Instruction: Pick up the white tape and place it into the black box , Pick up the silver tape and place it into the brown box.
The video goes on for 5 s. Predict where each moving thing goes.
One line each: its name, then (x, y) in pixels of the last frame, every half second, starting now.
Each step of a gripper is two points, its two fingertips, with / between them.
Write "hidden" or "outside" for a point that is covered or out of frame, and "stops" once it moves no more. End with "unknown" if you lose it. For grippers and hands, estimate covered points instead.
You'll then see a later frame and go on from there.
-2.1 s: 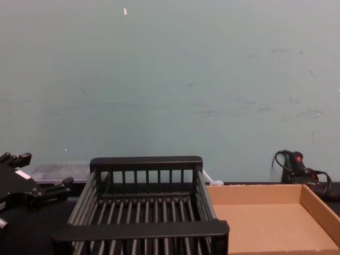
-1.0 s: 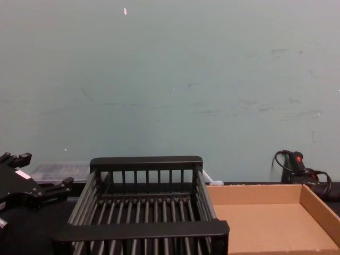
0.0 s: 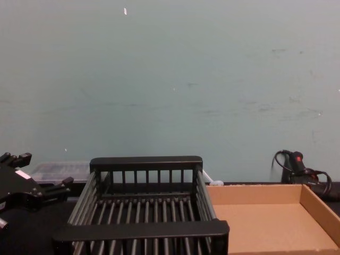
white tape roll: hidden hidden hidden (300, 218) (250, 184) (205, 177) (176, 173) (167, 181) (123, 223) (119, 237) (119, 237)
right gripper: outside outside outside (309, 200)/(313, 197) (259, 167)/(263, 164) (214, 160)/(218, 157) (186, 156)/(191, 152) (185, 156)/(192, 151) (180, 159)/(197, 147) (173, 165)/(203, 143) (179, 159)/(210, 140)

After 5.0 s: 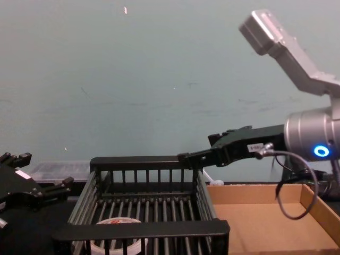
right gripper: (179, 159)/(210, 140) (219, 189)/(246, 165) (258, 220)/(283, 191) (277, 243)/(300, 232) (271, 254)/(285, 254) outside outside outside outside outside outside

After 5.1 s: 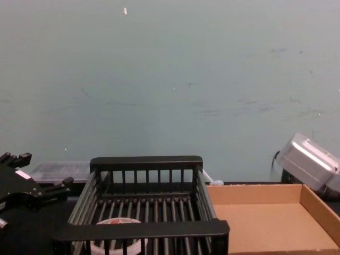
silver tape roll: hidden hidden hidden hidden (287, 213) (286, 226) (285, 236) stops
right gripper: outside outside outside outside (285, 198)/(296, 192) (281, 200)/(300, 189) (278, 202)/(303, 187) (277, 198)/(310, 181) (284, 181)/(324, 163) (290, 188)/(331, 170) (295, 195)/(337, 176)

